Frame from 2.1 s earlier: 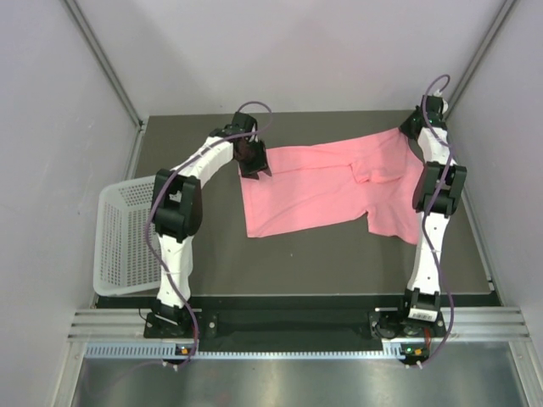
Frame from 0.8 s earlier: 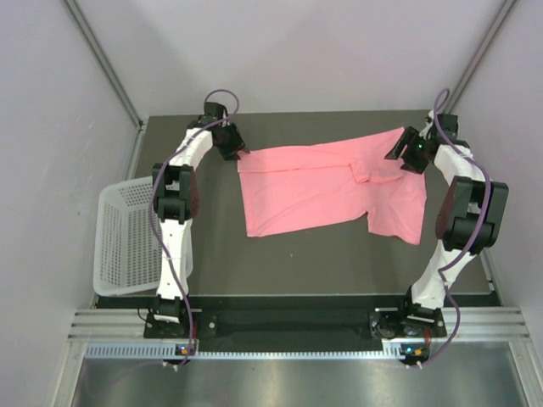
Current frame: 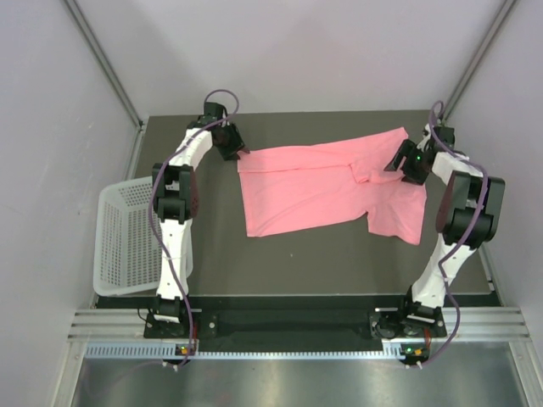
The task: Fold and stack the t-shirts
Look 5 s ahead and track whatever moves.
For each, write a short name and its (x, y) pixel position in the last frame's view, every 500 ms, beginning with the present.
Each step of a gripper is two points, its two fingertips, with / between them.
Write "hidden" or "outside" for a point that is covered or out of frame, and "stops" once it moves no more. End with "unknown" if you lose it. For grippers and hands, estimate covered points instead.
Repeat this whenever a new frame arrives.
robot's left gripper: (239, 158)/(248, 152) (239, 158)/(248, 152) (240, 158)/(248, 152) (240, 158)/(248, 153) (240, 158)/(249, 153) (253, 184)/(265, 184) (237, 232)/(250, 232) (246, 237)/(257, 237) (251, 236)/(251, 236) (254, 236)/(254, 236) (256, 235)/(256, 235)
robot's right gripper: (386, 169)/(402, 179) (386, 167)/(402, 176) (384, 163)/(398, 173) (387, 169)/(397, 181) (400, 178)/(407, 191) (414, 205)/(425, 215) (416, 220)/(428, 231) (416, 223)/(429, 234) (419, 233)/(434, 247) (419, 238)/(430, 247) (418, 234)/(423, 239)

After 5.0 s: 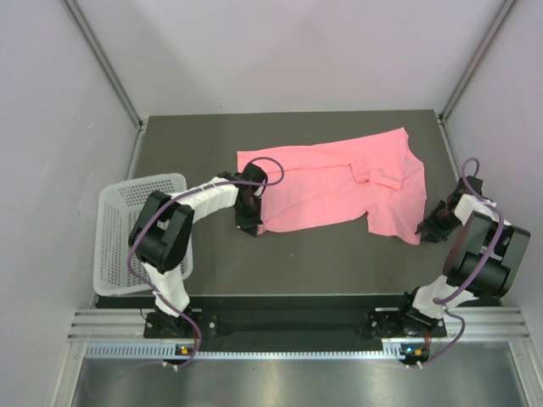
pink t-shirt: (340, 184) (340, 184) (340, 184) (342, 180) (340, 171) (336, 168) stops
robot's left gripper: (256, 235)/(256, 235) (256, 233)/(256, 233) (255, 232)/(255, 232) (250, 213)/(250, 213) (243, 184)/(243, 184) (238, 182)/(238, 182) (241, 179)/(241, 179) (243, 179)/(243, 179) (244, 178)/(244, 178) (242, 176)/(243, 176) (223, 178)/(245, 171)
robot's right gripper: (417, 234)/(423, 239) (417, 237)/(422, 243) (417, 239)/(418, 239) (428, 194)/(428, 194) (427, 164)/(427, 164) (416, 154)/(416, 155) (417, 145)/(417, 145) (416, 139)/(417, 139) (413, 138)/(414, 138) (410, 138)/(410, 139) (406, 127)/(408, 137)

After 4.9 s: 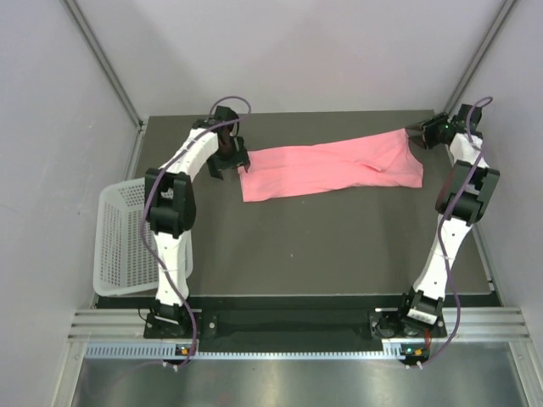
pink t-shirt: (336, 165) (336, 165) (336, 165) (336, 165) (336, 167) (336, 175) (334, 182) stops
robot's left gripper: (224, 178)/(245, 171) (233, 202)/(255, 194) (238, 207)/(257, 199) (243, 207)/(254, 202) (248, 204)/(248, 204) (240, 213)/(240, 213) (227, 222)/(245, 218) (228, 215)/(244, 211) stops
robot's right gripper: (405, 128)/(407, 137) (415, 142)/(428, 158) (411, 187)/(425, 202) (412, 180)/(424, 194) (418, 190)/(418, 190) (428, 200)/(428, 201) (430, 201)/(439, 207) (384, 172)/(398, 183) (390, 163)/(401, 170) (397, 163)/(406, 169) (400, 163)/(405, 167)

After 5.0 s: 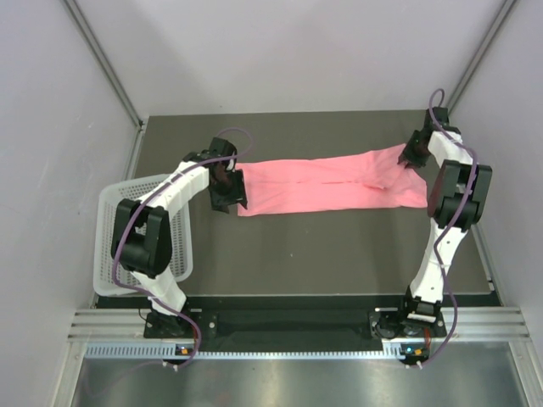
robot's left gripper: (230, 212)/(246, 208) (230, 212)/(247, 208) (231, 211)/(248, 207) (232, 211)/(248, 207) (233, 209)/(249, 205) (236, 192)/(253, 188) (236, 183)/(248, 181) (240, 184)/(244, 183) (239, 184)/(239, 184) (236, 185)/(236, 185) (231, 190)/(231, 190)
robot's right gripper: (400, 163)/(405, 167) (399, 162)/(404, 165) (397, 158)/(397, 158) (396, 150)/(396, 150) (390, 150)/(396, 154) (390, 148)/(404, 158) (385, 166)/(397, 175) (378, 175)/(389, 184) (374, 176)/(383, 186) (373, 178)/(381, 187) (372, 177)/(372, 178)

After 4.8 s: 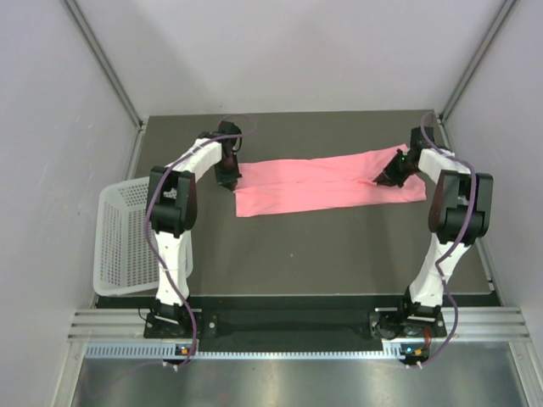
robot's left gripper: (232, 190)/(232, 190) (230, 190)/(231, 190) (222, 187)/(232, 185) (225, 187)/(240, 184) (233, 186)/(248, 182) (236, 183)/(250, 179) (236, 183)/(250, 179) (236, 183)/(251, 179) (237, 183)/(251, 179) (234, 186)/(254, 182) (243, 205)/(263, 203)
robot's right gripper: (374, 181)/(375, 183) (364, 164)/(366, 166) (353, 152)/(355, 154) (355, 153)/(364, 159) (350, 148)/(360, 150) (353, 157)/(363, 159) (352, 162)/(362, 164) (356, 165)/(358, 165) (351, 162)/(353, 163) (360, 158)/(379, 164) (401, 195)/(417, 213)

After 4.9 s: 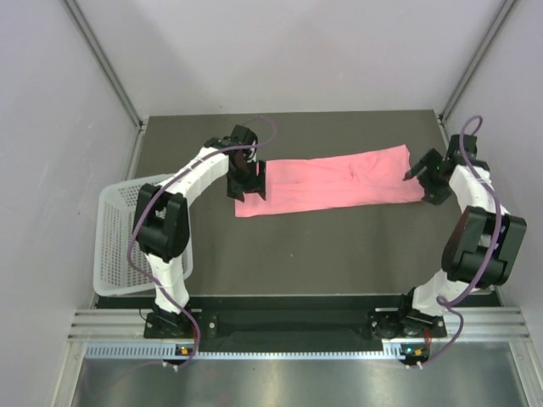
pink t-shirt: (331, 181) (331, 181) (335, 180) (344, 175) (351, 173) stops
robot's left gripper: (244, 200)/(264, 198) (242, 202)/(261, 201) (243, 202)/(261, 200) (249, 207)/(268, 208) (244, 175)/(263, 173) (254, 181)/(270, 179) (260, 184)/(269, 183) (264, 187)/(273, 186) (264, 187)/(270, 186) (264, 187)/(269, 187) (266, 190)/(267, 190)
robot's right gripper: (404, 179)/(422, 197) (407, 198)/(419, 215) (414, 191)/(418, 197) (431, 150)/(432, 152) (409, 153)/(424, 167) (330, 204)/(341, 211) (307, 213)/(313, 221) (298, 223)/(306, 234) (295, 225)/(301, 236) (293, 218)/(298, 229) (298, 228)/(298, 228)

